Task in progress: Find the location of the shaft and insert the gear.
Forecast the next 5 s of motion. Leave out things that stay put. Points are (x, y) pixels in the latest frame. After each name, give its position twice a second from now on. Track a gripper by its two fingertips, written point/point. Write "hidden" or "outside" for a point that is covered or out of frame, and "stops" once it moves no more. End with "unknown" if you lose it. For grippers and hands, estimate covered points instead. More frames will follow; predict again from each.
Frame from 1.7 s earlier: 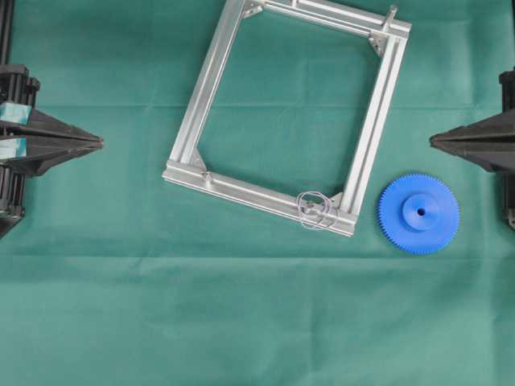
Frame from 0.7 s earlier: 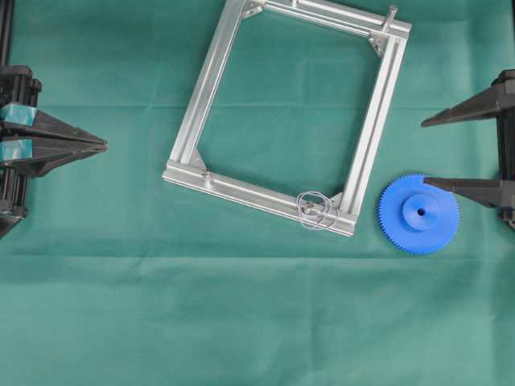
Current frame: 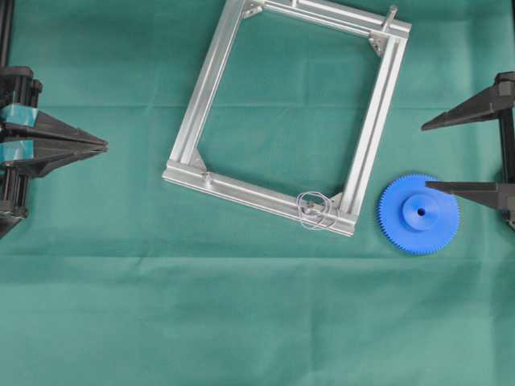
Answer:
robot's right gripper: (433, 196)/(427, 129) (450, 202)/(450, 143) (468, 207)/(471, 151) (459, 218)/(461, 164) (440, 234)/(442, 183) (433, 238)/(436, 188) (427, 242)/(430, 193) (425, 243)/(428, 195) (425, 240)/(428, 197) (426, 237)/(428, 201) (428, 236)/(432, 200)

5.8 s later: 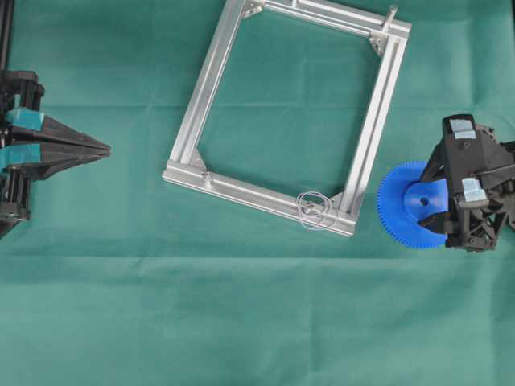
blue plastic gear: (421, 204) (387, 203) (354, 201) (333, 199) (324, 203) (323, 205) (314, 221) (303, 218) (301, 193) (312, 185) (314, 191)
robot's right gripper: (424, 226)/(430, 186) (398, 225)/(406, 185) (357, 223)/(366, 183) (335, 222)/(343, 180) (328, 223)/(337, 183) (327, 224)/(336, 183) (319, 242)/(326, 201) (307, 239)/(313, 197) (305, 210)/(311, 169) (322, 204)/(329, 163) (321, 217)/(328, 176)

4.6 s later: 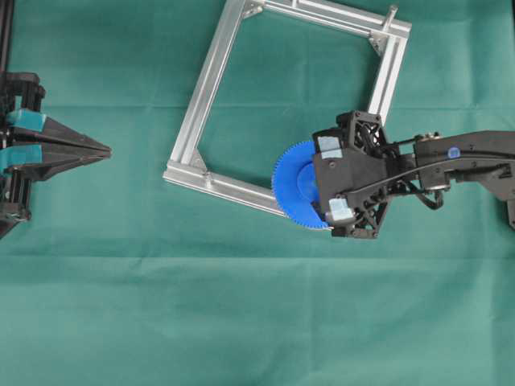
blue plastic gear: (315, 184) (313, 192) (311, 201) (308, 209) (311, 206) stops
robot's right gripper: (324, 204)/(331, 164) (321, 220)/(327, 179) (322, 239)/(326, 197) (315, 231)/(320, 189) (313, 224)/(318, 183) (325, 222)/(331, 182) (324, 223)/(330, 182) (322, 223)/(328, 182) (321, 224)/(327, 184) (322, 225)/(328, 186) (316, 228)/(322, 189)

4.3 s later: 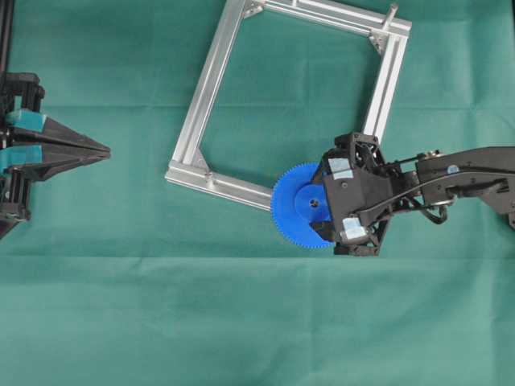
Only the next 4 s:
robot's right gripper: (322, 224)/(328, 184) (319, 227)/(325, 188) (316, 229)/(322, 188) (319, 226)/(326, 180) (327, 219)/(334, 170) (348, 211)/(354, 161) (360, 210)/(366, 160) (381, 212)/(385, 163) (401, 212)/(404, 164)

